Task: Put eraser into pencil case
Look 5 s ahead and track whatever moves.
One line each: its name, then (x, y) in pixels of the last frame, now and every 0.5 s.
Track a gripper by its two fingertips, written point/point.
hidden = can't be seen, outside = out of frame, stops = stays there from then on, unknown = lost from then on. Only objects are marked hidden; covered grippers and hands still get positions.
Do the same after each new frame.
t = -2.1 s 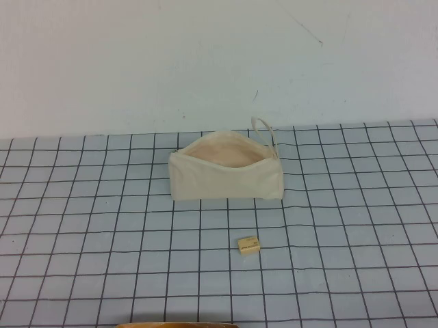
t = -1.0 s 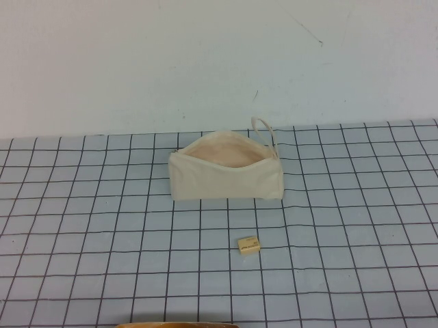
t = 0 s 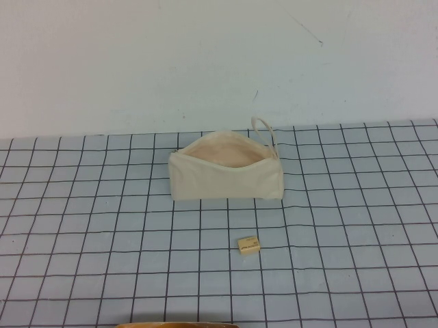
robot's left gripper: outside outside outside outside outside outside outside outside outside outside (44, 287)/(44, 287)

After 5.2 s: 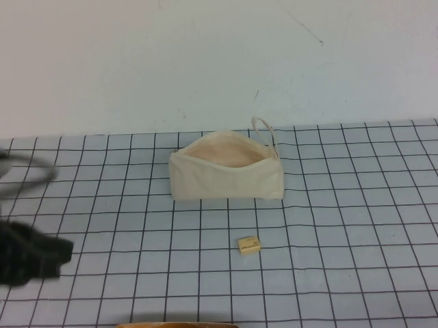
robot's left gripper: (67, 253)/(67, 253) (167, 234)/(167, 234) (224, 248)/(234, 254) (234, 240)/(268, 246) (235, 244)/(256, 248) (231, 230)/(250, 236) (212, 124)/(231, 128) (207, 143)/(233, 149) (187, 118)/(189, 118) (105, 224)/(105, 224) (9, 301)/(9, 301)

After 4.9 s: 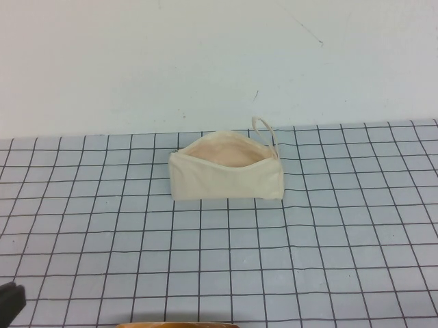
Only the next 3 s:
robot's left gripper: (17, 290)/(17, 291) outside outside outside stops

